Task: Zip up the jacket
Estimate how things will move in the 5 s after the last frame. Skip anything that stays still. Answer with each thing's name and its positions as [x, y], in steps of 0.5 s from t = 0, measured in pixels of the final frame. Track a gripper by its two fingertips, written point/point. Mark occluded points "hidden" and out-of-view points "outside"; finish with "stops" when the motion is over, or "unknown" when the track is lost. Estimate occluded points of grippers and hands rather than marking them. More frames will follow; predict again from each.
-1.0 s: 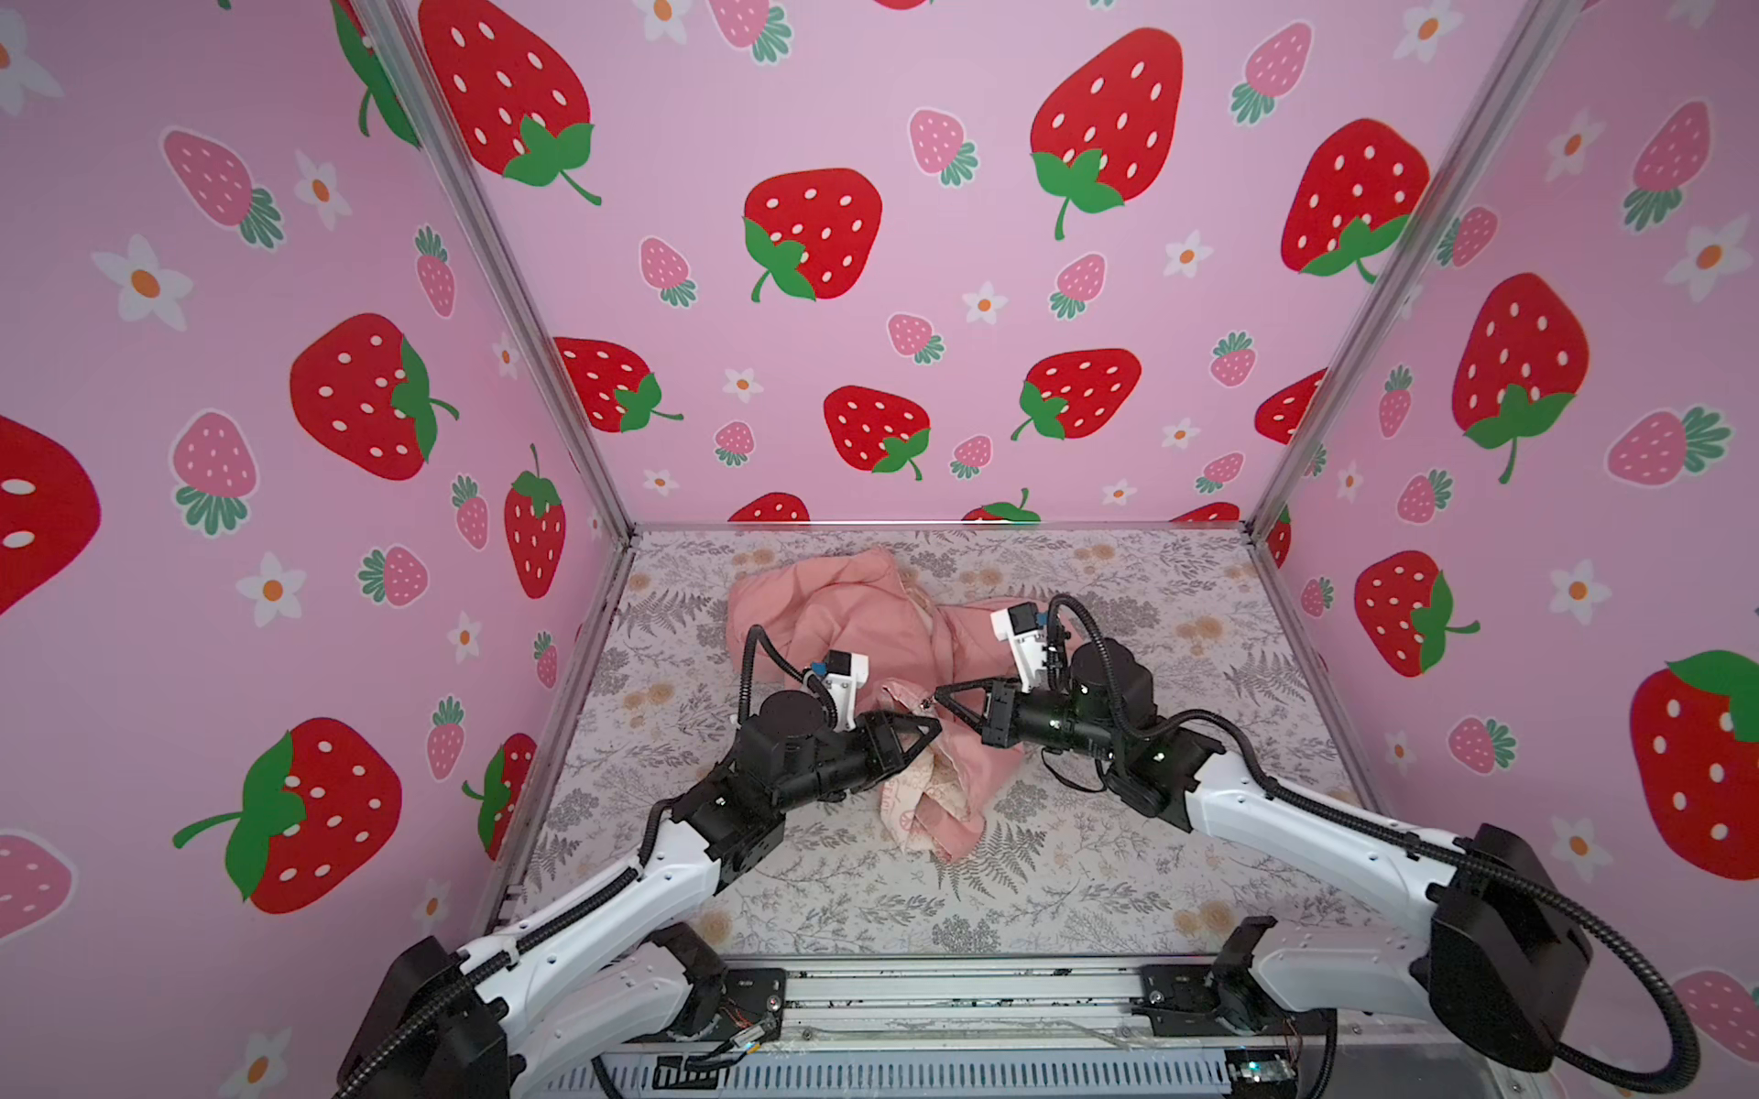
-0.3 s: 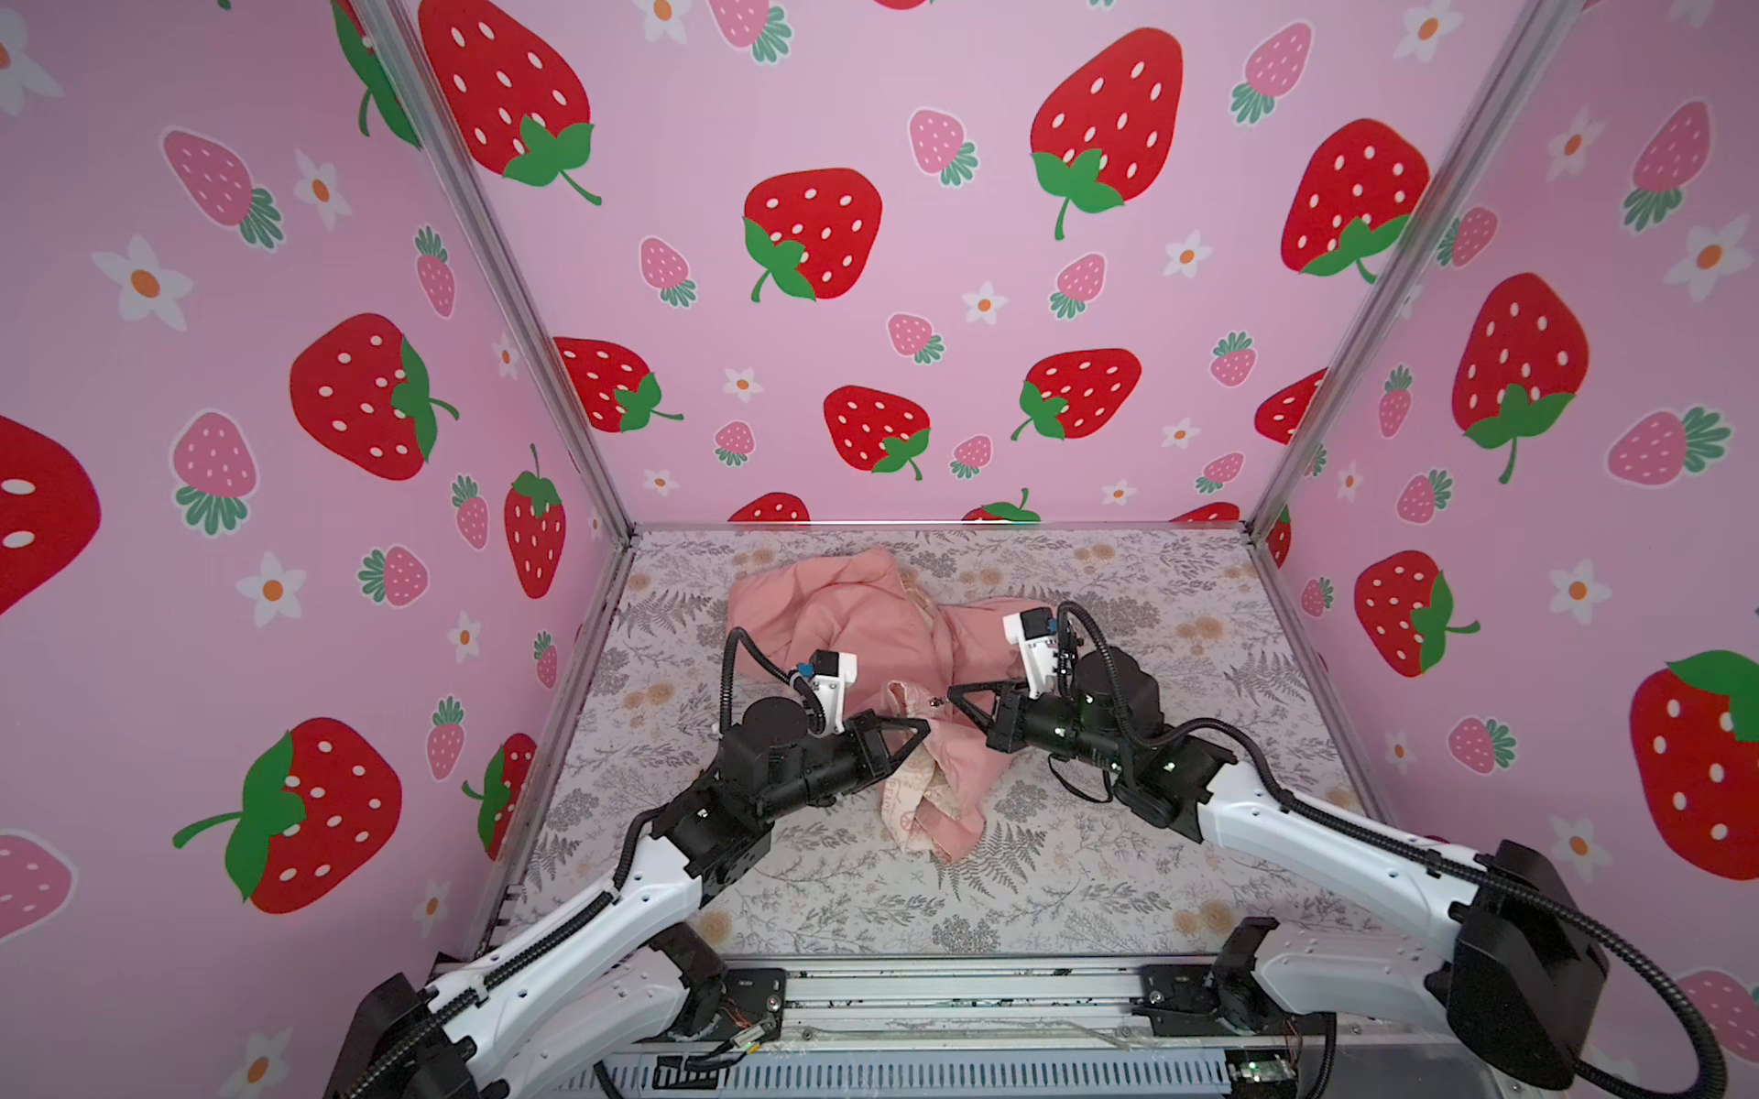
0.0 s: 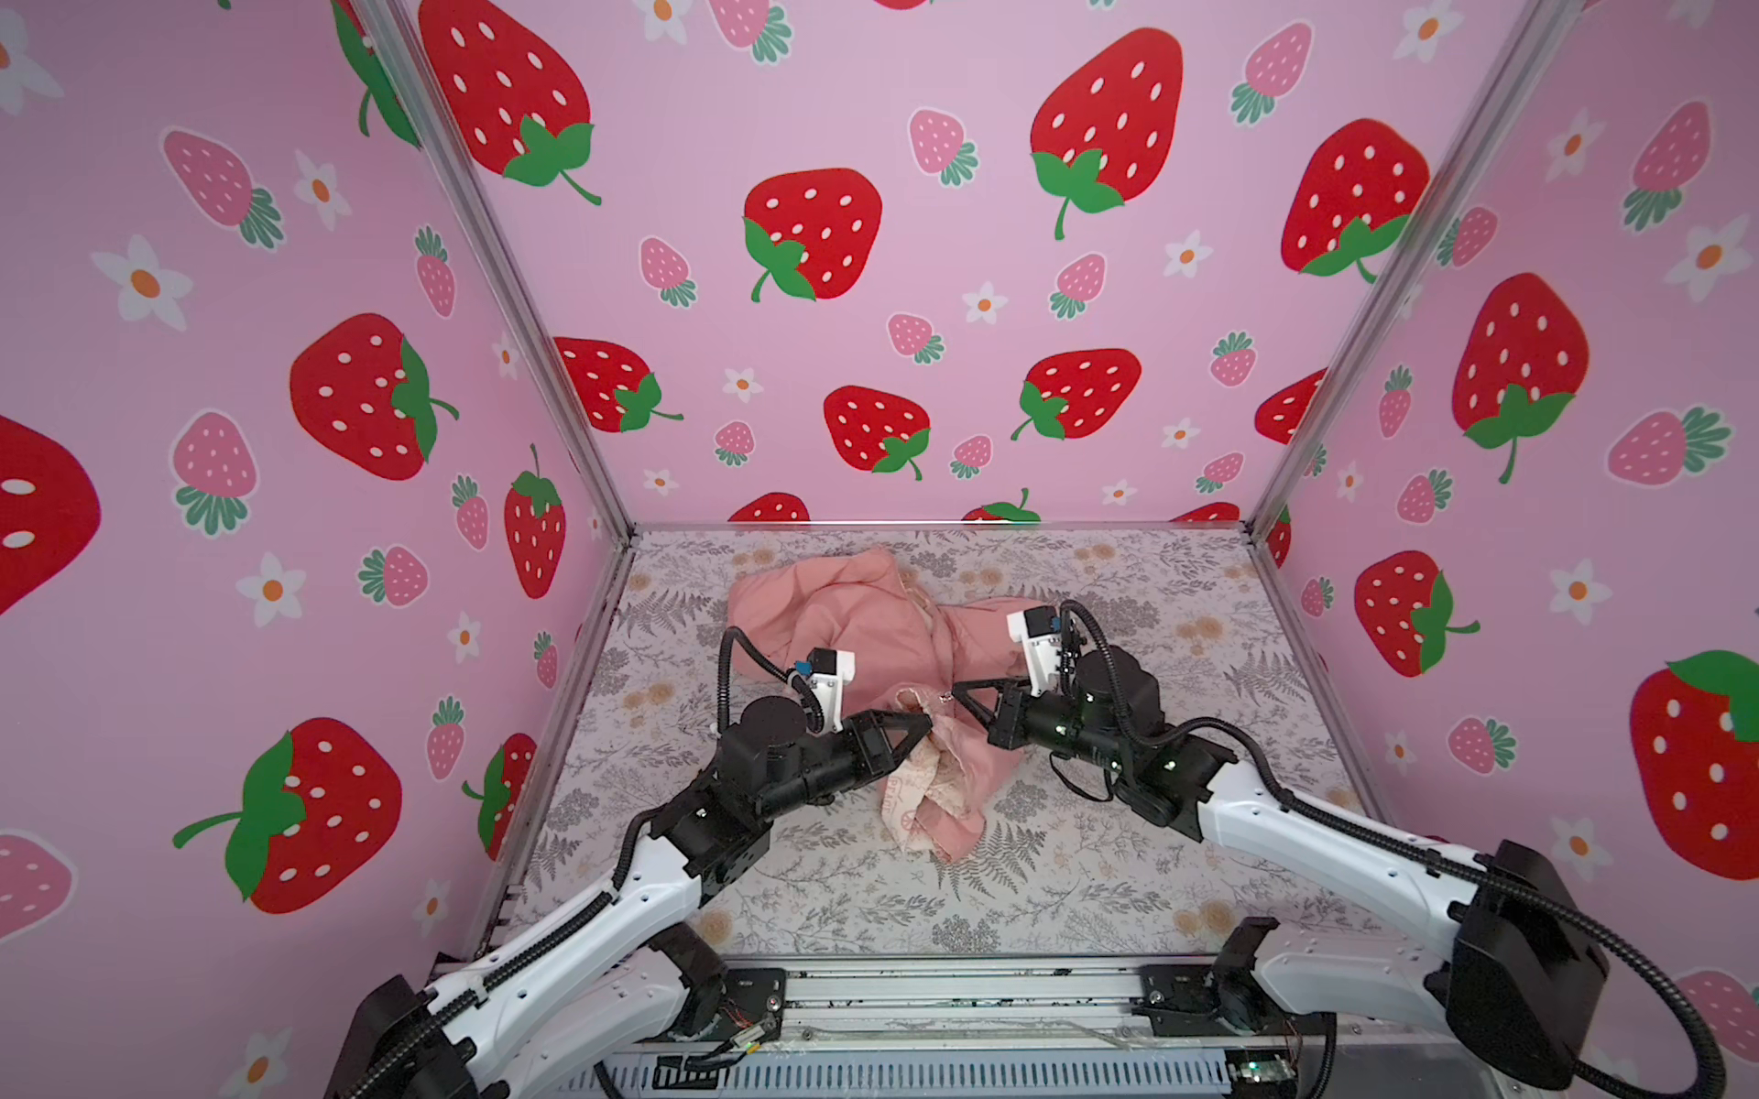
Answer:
pink jacket: [890, 681] [890, 681] [890, 681] [898, 685] [913, 692] [962, 671] [993, 593] [966, 613] [985, 659] stops
left gripper: [929, 717]/[929, 725] [937, 712]/[937, 720] [929, 709]/[929, 714] [888, 690]/[888, 695] [852, 659]/[852, 665] [847, 553]/[847, 558] [823, 485]/[823, 491] [777, 512]/[777, 525] [762, 559]/[762, 596] [749, 646]/[761, 690] [751, 678]/[764, 719]
right gripper: [951, 687]/[951, 692] [945, 692]/[945, 698] [943, 698]/[943, 703] [972, 659]/[972, 665] [1006, 607]/[1006, 613] [1076, 532]/[1076, 541] [1152, 502]/[1152, 510] [1178, 533]/[1176, 545] [1202, 558]/[1188, 595] [1206, 650]/[1185, 687] [1178, 672]/[1157, 716]

